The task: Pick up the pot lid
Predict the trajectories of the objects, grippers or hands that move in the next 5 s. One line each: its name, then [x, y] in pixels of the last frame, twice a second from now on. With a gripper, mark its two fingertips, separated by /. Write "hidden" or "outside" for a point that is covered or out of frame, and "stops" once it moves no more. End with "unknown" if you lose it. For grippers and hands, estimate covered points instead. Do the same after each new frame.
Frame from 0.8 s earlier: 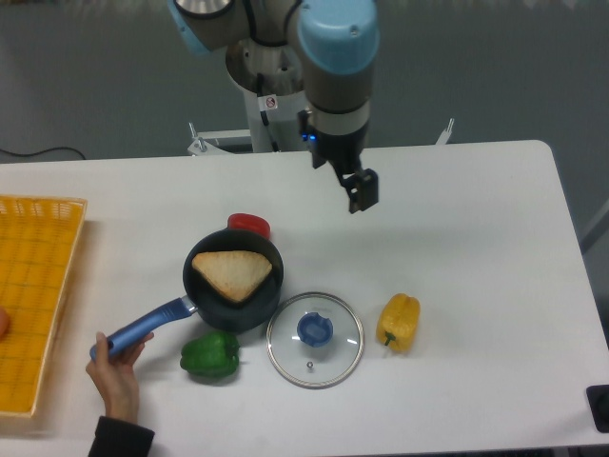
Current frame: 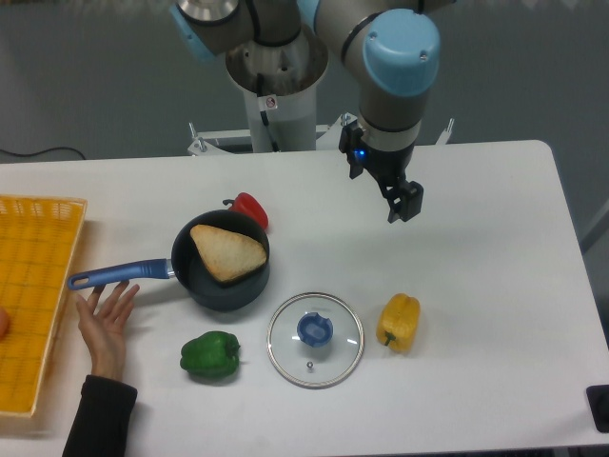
gripper: [393, 218]/[358, 177] [396, 235]/[353, 200] [382, 283]/[330, 260] [353, 316]/[304, 295] [351, 332]/[305, 308] [345, 339]/[301, 314] [339, 344]/[296, 319] [338, 345]/[295, 320] [333, 343]/[299, 323] [331, 342]/[301, 325] [331, 343]/[303, 327]

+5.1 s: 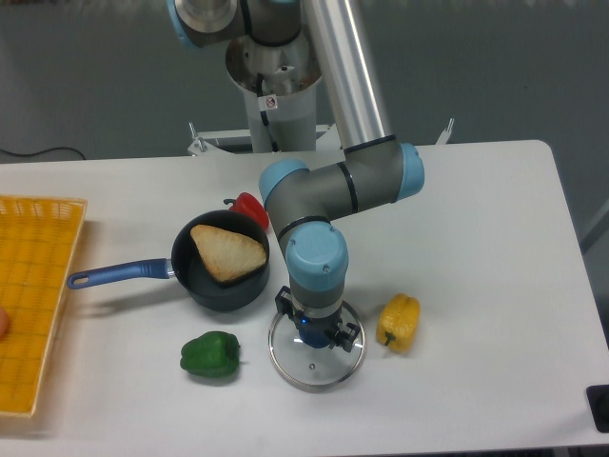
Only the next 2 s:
glass pot lid with blue knob: [317, 342] [320, 340] [320, 331] [324, 320] [327, 309]
gripper: [331, 343]/[303, 327] [336, 343]/[307, 327] [336, 335]/[307, 317] [338, 321]/[311, 299] [342, 310]/[316, 287]

